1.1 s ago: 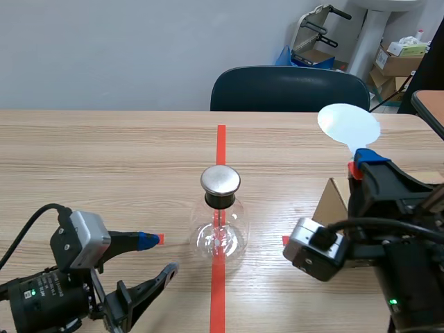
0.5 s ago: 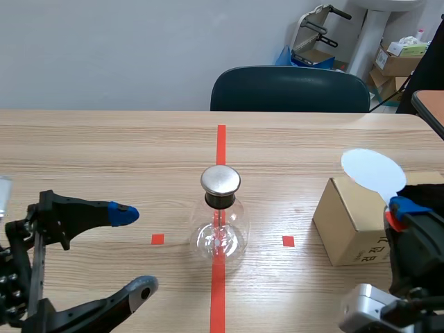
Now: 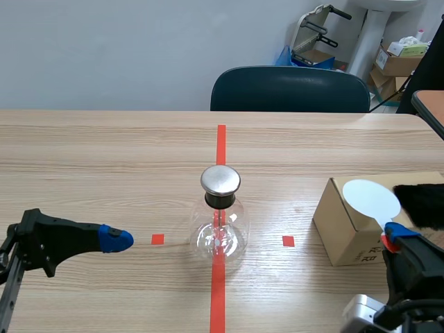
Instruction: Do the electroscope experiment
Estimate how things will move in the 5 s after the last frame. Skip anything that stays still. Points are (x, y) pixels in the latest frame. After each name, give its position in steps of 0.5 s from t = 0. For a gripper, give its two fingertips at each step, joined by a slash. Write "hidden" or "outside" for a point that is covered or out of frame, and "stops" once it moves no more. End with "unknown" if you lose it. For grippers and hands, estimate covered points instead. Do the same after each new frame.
white paddle with red-taped handle: (375, 207) (377, 214) (379, 217) stops
robot's left gripper: (129, 244)/outside (128, 246)/outside (139, 247)/outside (148, 254)/outside (148, 257)/outside stops
robot's right gripper: (390, 235)/(390, 234) (391, 240)/(392, 239) (393, 242)/(393, 242) (390, 249)/(397, 234) (383, 264)/(407, 215) stops

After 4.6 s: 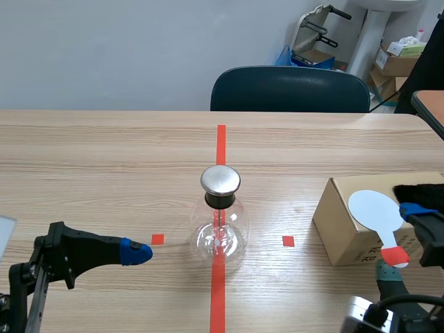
robot's left gripper: (148, 258)/outside (148, 258)/outside (148, 258)/outside (148, 258)/outside (148, 258)/outside (145, 248)/outside (97, 166)/(136, 212) (58, 171)/(110, 206) (18, 141)/(89, 172) (4, 112)/(82, 144) (5, 120)/(83, 152)
robot's right gripper: (383, 265)/(408, 216) (383, 265)/(408, 216) (382, 266)/(407, 216) (382, 266)/(407, 216) (382, 267)/(407, 217) (440, 331)/outside (380, 206)/outside (312, 160)/(372, 101) (250, 211)/(300, 144) (248, 218)/(296, 149) (249, 220)/(297, 151)

